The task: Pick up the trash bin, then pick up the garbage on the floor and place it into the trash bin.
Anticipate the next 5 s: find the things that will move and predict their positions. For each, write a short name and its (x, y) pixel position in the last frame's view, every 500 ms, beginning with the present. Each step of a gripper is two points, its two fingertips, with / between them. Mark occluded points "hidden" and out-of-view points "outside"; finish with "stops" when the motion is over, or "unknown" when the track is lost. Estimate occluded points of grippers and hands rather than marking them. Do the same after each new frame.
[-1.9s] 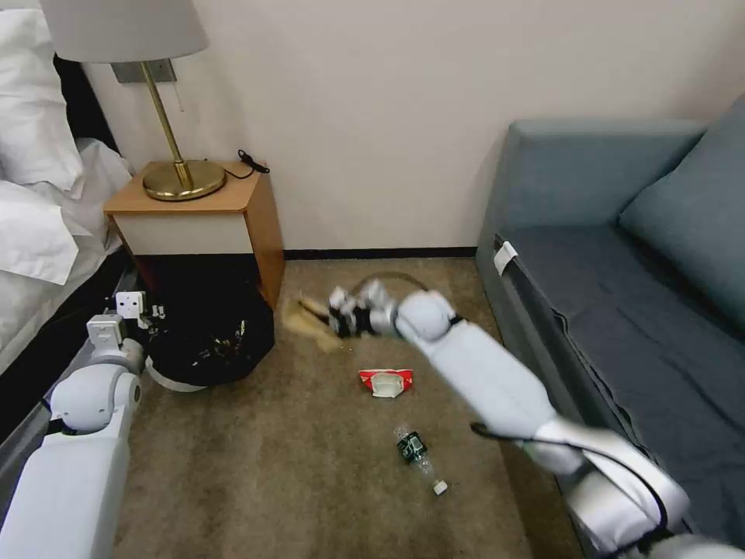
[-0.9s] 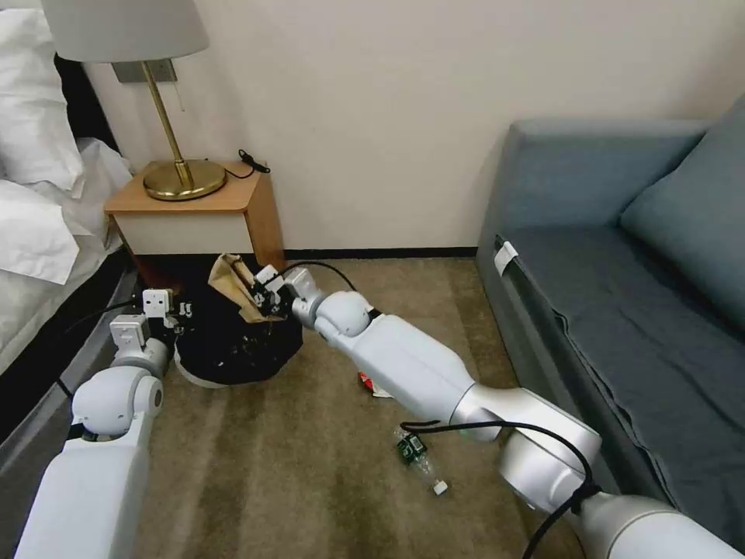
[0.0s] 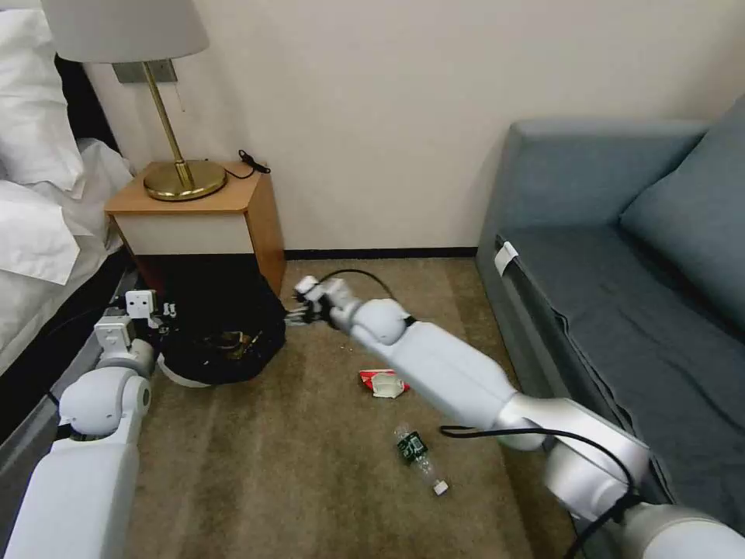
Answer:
trash bin with black liner: (220, 326) (220, 330) (222, 333) (225, 335) (224, 335) (226, 335) (227, 335) (229, 335) (238, 334) (246, 332) (250, 333)
crumpled brown paper: (234, 344) (234, 346) (235, 350) (237, 352) (236, 353) (237, 353) (239, 353) (241, 354) (249, 353) (258, 352) (262, 352)
clear plastic bottle with green label: (419, 459) (419, 459) (419, 459) (419, 459) (418, 459) (417, 459) (414, 454) (408, 427) (343, 365) (283, 314) (265, 312)
robot's left gripper: (168, 295)/(171, 295) (167, 300)/(170, 300) (171, 306)/(173, 305) (176, 306)/(178, 306) (173, 307)/(175, 306) (175, 305)/(177, 305) (177, 306)/(180, 306) (179, 306)/(181, 306) (184, 306)/(186, 306) (198, 304)/(200, 304) (202, 304)/(205, 304)
robot's right gripper: (307, 286)/(281, 312) (377, 346)/(349, 372) (417, 389)/(389, 413) (428, 411)/(400, 436) (427, 431)/(399, 457) (430, 440)/(402, 466) (414, 446)/(399, 459) (405, 430)/(401, 434) (351, 351)/(345, 354) (273, 301)/(267, 305) (261, 309)/(254, 314)

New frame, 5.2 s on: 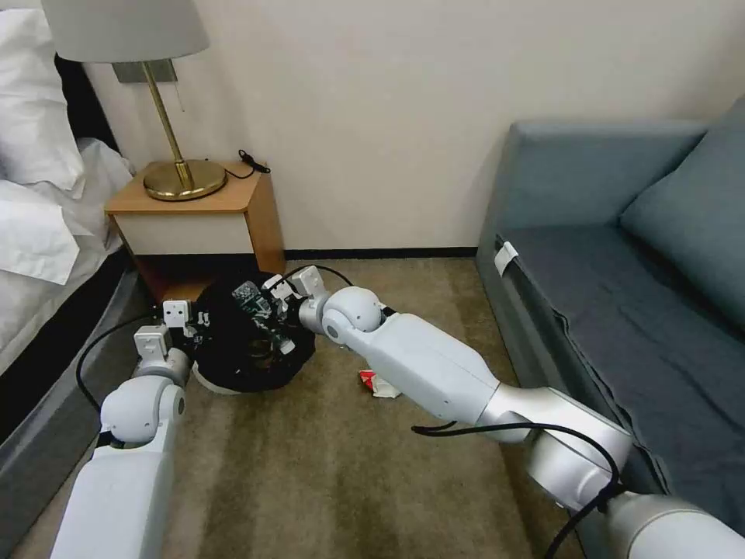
trash bin with black liner: (251, 333) (244, 332) (231, 332) (218, 332) (219, 334) (225, 335) (225, 336) (225, 336) (227, 336) (230, 336) (237, 335)
crumpled brown paper: (263, 352) (258, 349) (246, 348) (233, 346) (234, 348) (239, 349) (238, 351) (238, 352) (240, 351) (242, 351) hidden
clear plastic bottle with green label: (262, 316) (251, 354) hidden hidden hidden hidden hidden hidden hidden hidden hidden
red and white wrapper: (387, 382) (387, 382) (387, 382) (387, 382) (387, 382) (387, 382) (385, 383) (381, 377) (364, 341) (347, 305) (309, 309)
robot's left gripper: (202, 304)/(205, 304) (193, 304)/(196, 304) (172, 302)/(174, 302) (163, 304)/(166, 304) (165, 307)/(168, 307) (171, 308)/(174, 308) (173, 310)/(176, 309) (173, 311)/(175, 311) (179, 310)/(182, 310) stops
robot's right gripper: (263, 307)/(248, 317) (286, 301)/(252, 324) (331, 308)/(301, 331) (377, 346)/(351, 369) (392, 365)/(369, 390) (396, 373)/(373, 399) (391, 380)/(376, 398) (386, 388)/(383, 392) (381, 373)/(381, 373) (350, 318)/(350, 319) (259, 284)/(259, 284)

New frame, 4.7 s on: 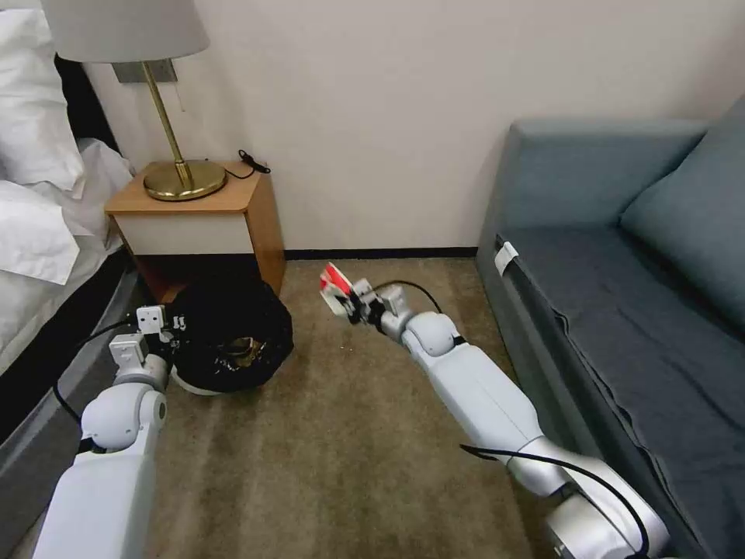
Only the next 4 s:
trash bin with black liner: (231, 335) (241, 335) (250, 335) (250, 339) (244, 356) (237, 375) (235, 382) stops
crumpled brown paper: (243, 351) hidden hidden (272, 348) (270, 358) (265, 370) (262, 374) stops
red and white wrapper: (340, 291) (289, 320) (249, 347) (252, 362) (253, 377) hidden hidden hidden hidden
robot's left gripper: (177, 308)/(180, 308) (188, 308)/(190, 308) (200, 311)/(202, 311) (196, 317)/(198, 317) (177, 350)/(179, 349) (185, 370)/(189, 367) (157, 383)/(181, 366) (107, 356)/(159, 339) (186, 314)/(235, 312)
robot's right gripper: (327, 289)/(327, 289) (229, 296)/(229, 296) (253, 321)/(241, 329) (301, 291)/(268, 309) (396, 277)/(359, 287) (408, 293)/(373, 304) (408, 303)/(373, 313) (425, 312)/(389, 315) (436, 323)/(404, 313)

